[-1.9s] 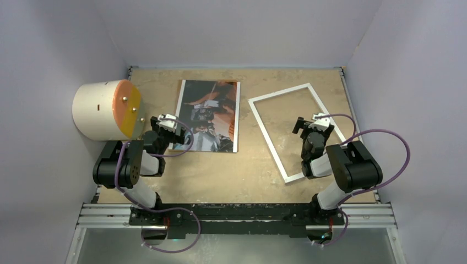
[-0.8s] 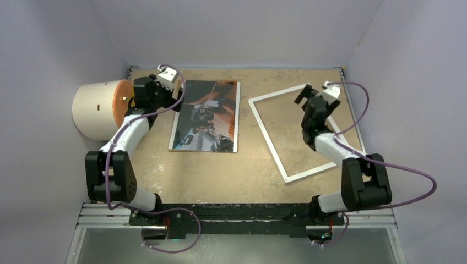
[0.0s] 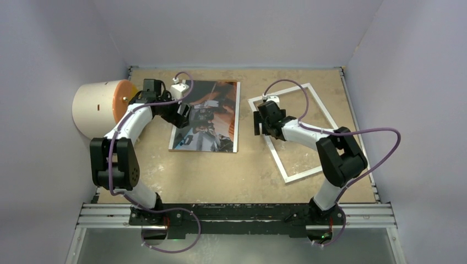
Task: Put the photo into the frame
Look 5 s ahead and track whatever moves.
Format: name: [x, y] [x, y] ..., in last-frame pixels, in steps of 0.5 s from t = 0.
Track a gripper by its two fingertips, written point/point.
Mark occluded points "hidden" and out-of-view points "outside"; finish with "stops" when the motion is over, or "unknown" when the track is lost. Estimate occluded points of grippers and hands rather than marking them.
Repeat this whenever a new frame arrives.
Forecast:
wooden picture frame with white front: [298, 131] [298, 131] [291, 134] [269, 120] [251, 115] [252, 115] [261, 115] [273, 119] [274, 122] [268, 124] [264, 129]
robot's left gripper: [174, 114]/[189, 124] [174, 116]/[189, 126] [176, 118]/[191, 128] [178, 115]/[192, 125] [178, 111]/[192, 122] [178, 111]/[192, 121] [178, 110]/[193, 121] [180, 110]/[194, 120] [182, 110]/[196, 122] [182, 111]/[196, 122] [183, 117]/[197, 128]
robot's right gripper: [260, 130]/[277, 128] [262, 138]/[271, 137] [259, 129]/[261, 129] [239, 103]/[242, 104] [230, 89]/[231, 90] [243, 84]/[243, 87] [268, 82]/[270, 95] [281, 88]/[287, 100] [290, 105]/[297, 111] [291, 119]/[297, 121] [292, 131]/[298, 133]

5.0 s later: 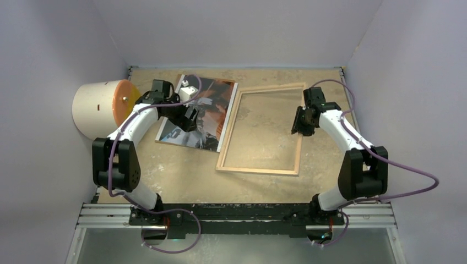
wooden picture frame with white front: [264, 129] [263, 137] [264, 137] [264, 137] [265, 136] [271, 136] [276, 136] [279, 137] stops
robot's left gripper: [183, 118]/[197, 129] [185, 120]/[198, 132] [184, 121]/[197, 133] [183, 123]/[197, 135] [169, 115]/[184, 125] [165, 117]/[181, 127] [163, 103]/[180, 112] [149, 78]/[167, 84] [147, 85]/[163, 92] [150, 87]/[165, 94] [153, 90]/[168, 98]
robot's right gripper: [293, 133]/[299, 135] [294, 142]/[299, 144] [298, 142]/[301, 143] [268, 124]/[279, 126] [211, 127]/[214, 127] [226, 135]/[227, 135] [224, 124]/[235, 126] [230, 104]/[243, 110] [232, 93]/[241, 100] [233, 87]/[238, 94] [234, 90]/[237, 94]

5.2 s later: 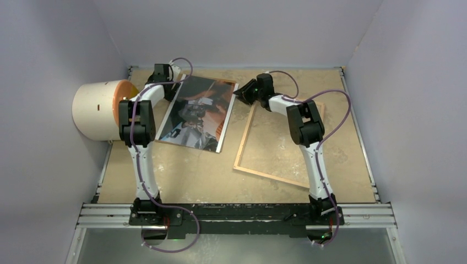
clear plastic sheet: [198, 113] [198, 112] [197, 111] [209, 109] [257, 123] [279, 136] stops
robot's left gripper: [154, 91]/[168, 99] [154, 91]/[168, 99] [154, 92]/[168, 99] [150, 96]/[167, 106] [176, 93]/[190, 108] [193, 100]/[204, 116] [196, 108]/[206, 124] [198, 111]/[208, 127] [201, 112]/[211, 129] [204, 113]/[213, 130] [206, 114]/[214, 131]
robot's right gripper: [234, 93]/[237, 97] [231, 88]/[233, 91] [222, 90]/[224, 93] [225, 86]/[225, 86] [286, 96]/[286, 96] [291, 117]/[299, 122] [291, 121]/[306, 132] [281, 149]/[294, 163] [270, 143]/[277, 157] [272, 139]/[274, 148] [271, 135]/[271, 135]

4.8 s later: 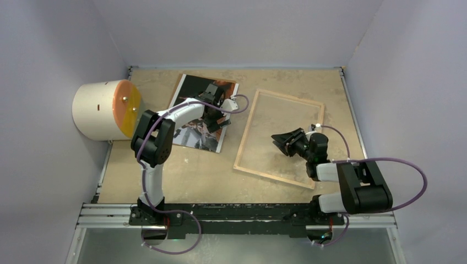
wooden picture frame with white front: [282, 137] [282, 137] [282, 137] [282, 137] [282, 137] [273, 138] [267, 138] stops
clear plastic sheet: [280, 136] [279, 133] [281, 133] [282, 135] [280, 136] [273, 136] [268, 134] [266, 123] [264, 122] [265, 135] [266, 137]
robot's left gripper: [205, 113]/[214, 131] [206, 112]/[214, 130] [222, 108]/[231, 124] [240, 116]/[248, 131] [241, 116]/[251, 130] [232, 120]/[241, 135] [225, 111]/[236, 126] [195, 95]/[210, 107] [191, 103]/[206, 116] stops
robot's right gripper: [272, 136]/[273, 140] [278, 129]/[278, 129] [295, 133]/[295, 133] [301, 140]/[301, 140] [298, 143]/[298, 143] [291, 143]/[291, 143] [284, 137]/[284, 137] [276, 115]/[276, 115] [273, 107]/[273, 107] [278, 130]/[278, 130] [287, 138]/[287, 138]

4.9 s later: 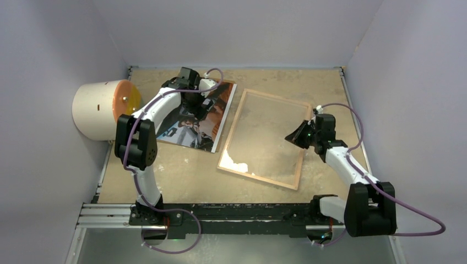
robot's left gripper: [190, 106]/[205, 119] [190, 105]/[204, 118] [190, 105]/[205, 118] [190, 105]/[205, 118] [198, 117]/[211, 131] [208, 121]/[219, 136] [209, 126]/[220, 141] stops

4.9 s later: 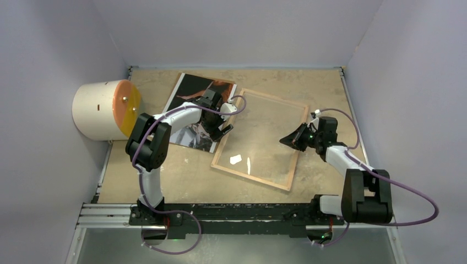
clear plastic sheet: [262, 137] [261, 140] [261, 141] [261, 139] [260, 133] [257, 125] [257, 128] [260, 140] stops
robot's left gripper: [209, 125]/[219, 140] [208, 125]/[219, 140] [208, 125]/[219, 140] [213, 114]/[223, 131] [204, 115]/[215, 129] [191, 109]/[204, 120] [190, 107]/[203, 119] [204, 116]/[215, 129] [204, 122]/[215, 136] [203, 121]/[214, 136] [203, 118]/[215, 133]
robot's right gripper: [280, 140]/[280, 140] [278, 142]/[278, 142] [281, 149]/[281, 149] [282, 145]/[282, 145] [279, 130]/[279, 130] [267, 109]/[267, 109] [267, 128]/[267, 128] [269, 143]/[272, 146] [274, 142]/[278, 146] [275, 146]/[275, 146] [278, 146]/[278, 146]

